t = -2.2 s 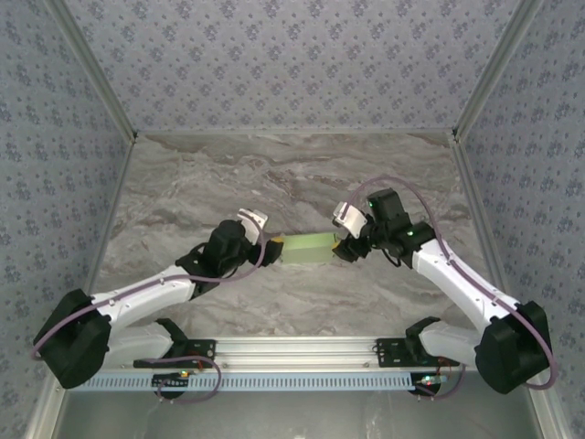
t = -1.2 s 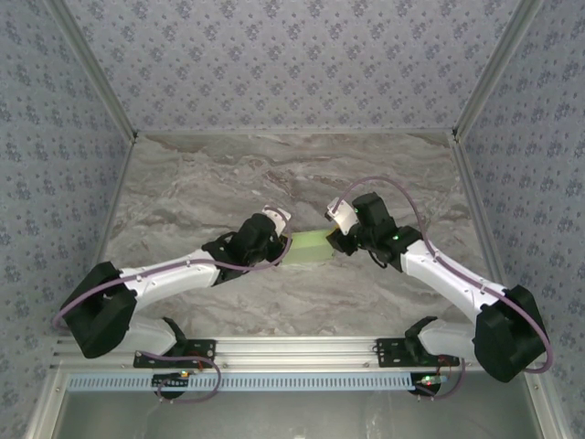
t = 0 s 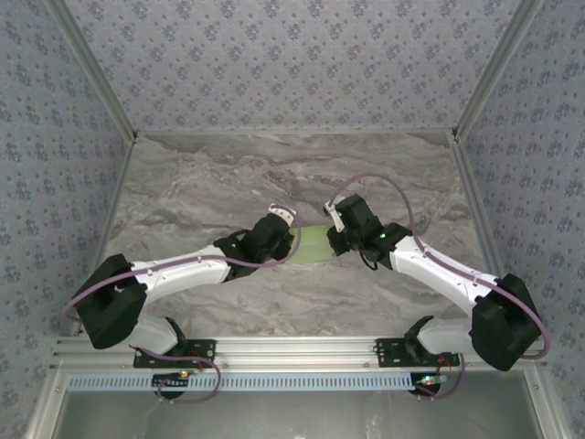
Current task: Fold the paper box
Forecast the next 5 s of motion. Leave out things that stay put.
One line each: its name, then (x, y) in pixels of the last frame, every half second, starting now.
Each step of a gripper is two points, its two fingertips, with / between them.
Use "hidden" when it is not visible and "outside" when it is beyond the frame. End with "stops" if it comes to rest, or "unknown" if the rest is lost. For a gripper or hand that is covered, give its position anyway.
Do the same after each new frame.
robot's left gripper: (280, 232)/(288, 236) (280, 231)/(289, 235) (281, 231)/(289, 235) (279, 232)/(290, 237) (265, 223)/(284, 227) (253, 248)/(271, 254) (260, 241)/(272, 246) (273, 238)/(273, 238) stops

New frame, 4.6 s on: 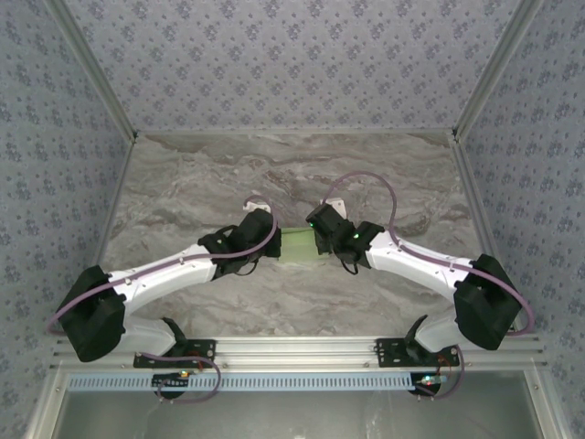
light green paper box: (303, 245) (303, 244) (305, 245) (308, 247) (311, 245) (312, 243) (310, 242) (307, 241) (307, 237) stops
robot's left gripper: (275, 237)/(275, 237) (277, 235)/(277, 235) (277, 237)/(278, 237) (278, 234)/(279, 234) (280, 231)/(283, 231) (282, 231)/(284, 231) (264, 230)/(285, 235) (261, 224)/(286, 228) (266, 221)/(287, 221) (267, 219)/(288, 219) (263, 220)/(284, 220)
robot's right gripper: (328, 234)/(331, 234) (329, 234)/(332, 233) (320, 236)/(333, 234) (323, 250)/(343, 233) (314, 260)/(317, 230) (312, 254)/(313, 225) (308, 246)/(308, 228) (307, 246)/(307, 229) (311, 246)/(313, 225) (318, 250)/(319, 234) (321, 254)/(322, 233)

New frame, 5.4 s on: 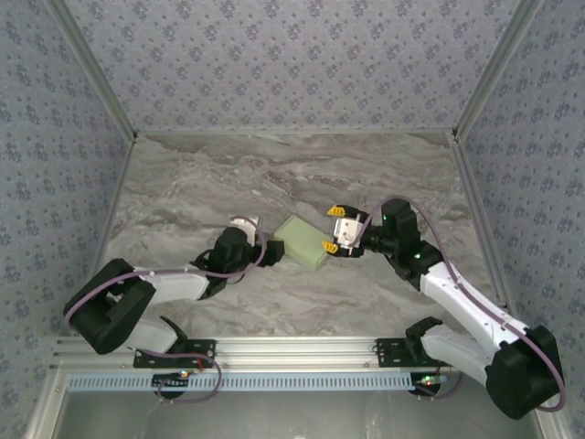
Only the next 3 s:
robot's left gripper: (258, 237)/(281, 241) (235, 225)/(266, 234) (189, 215)/(222, 222) (180, 213)/(210, 213) (183, 212)/(214, 217) (176, 209)/(206, 211) (174, 209)/(204, 209)
robot's right gripper: (323, 240)/(328, 215) (345, 213)/(375, 187) (387, 218)/(422, 216) (391, 219)/(423, 220) (391, 210)/(422, 211) stops

